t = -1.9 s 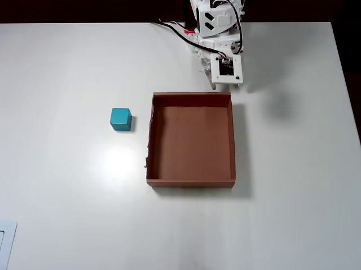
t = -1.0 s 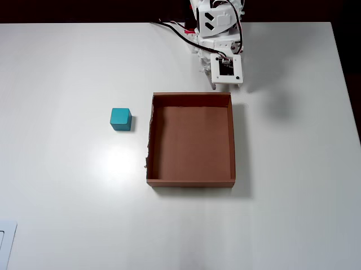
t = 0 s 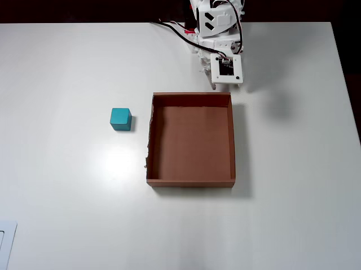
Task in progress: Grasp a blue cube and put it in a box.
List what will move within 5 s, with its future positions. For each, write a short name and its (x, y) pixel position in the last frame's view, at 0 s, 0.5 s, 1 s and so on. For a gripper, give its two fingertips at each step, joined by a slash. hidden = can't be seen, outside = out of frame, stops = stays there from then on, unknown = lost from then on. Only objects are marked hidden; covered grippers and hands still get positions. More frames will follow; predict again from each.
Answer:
gripper: (218, 83)/(226, 85) (218, 83)/(227, 85) (213, 66)/(222, 69) (171, 67)/(179, 70) (139, 78)/(147, 83) (108, 97)/(117, 103) (102, 111)/(119, 121) (101, 122)/(115, 131) (107, 122)/(117, 128) (110, 123)/(114, 125) (112, 124)/(113, 125)

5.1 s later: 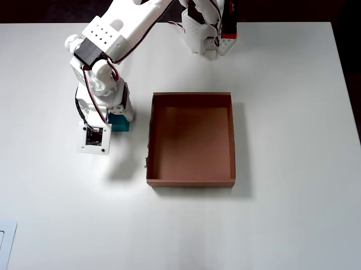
blue cube: (119, 120) (123, 118) (130, 113) (168, 114) (178, 124) (188, 133) (192, 137) stops
gripper: (112, 124)/(113, 125) (116, 122)/(117, 123) (118, 114)/(120, 115) (167, 114)/(169, 115) (184, 122)/(186, 123) (186, 135)/(188, 136) (186, 138)/(188, 139) (186, 136)/(190, 138) (182, 130)/(185, 133) (182, 108)/(186, 110) (197, 82)/(201, 83)

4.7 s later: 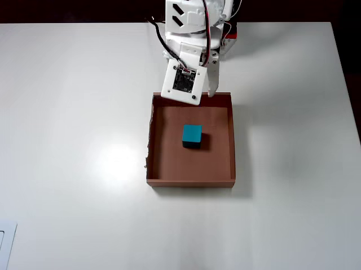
gripper: (188, 95)/(191, 97) (199, 79)/(203, 80) (202, 81)/(205, 82) (203, 86)/(207, 87) (205, 86)/(208, 87) stops

